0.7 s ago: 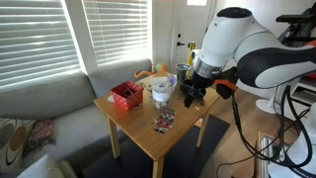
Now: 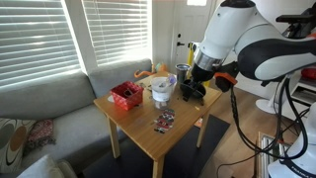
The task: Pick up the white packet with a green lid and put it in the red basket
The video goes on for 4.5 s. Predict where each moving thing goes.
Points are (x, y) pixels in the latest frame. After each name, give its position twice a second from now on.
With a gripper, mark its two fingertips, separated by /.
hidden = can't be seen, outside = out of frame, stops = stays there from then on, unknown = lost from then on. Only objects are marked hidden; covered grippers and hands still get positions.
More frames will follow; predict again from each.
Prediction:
white packet with green lid: (166, 84) (166, 84) (166, 84) (166, 84) (166, 84) (165, 84) (164, 80) (163, 73) (152, 60) (136, 65)
gripper: (195, 88)/(185, 99) (195, 88)/(185, 99) (191, 84)/(178, 90) (192, 79)/(176, 83) (190, 77)/(174, 74) (176, 77)/(164, 74) (169, 78)/(166, 77) (169, 64)/(169, 64) (161, 51)/(161, 51) (140, 55)/(140, 55)

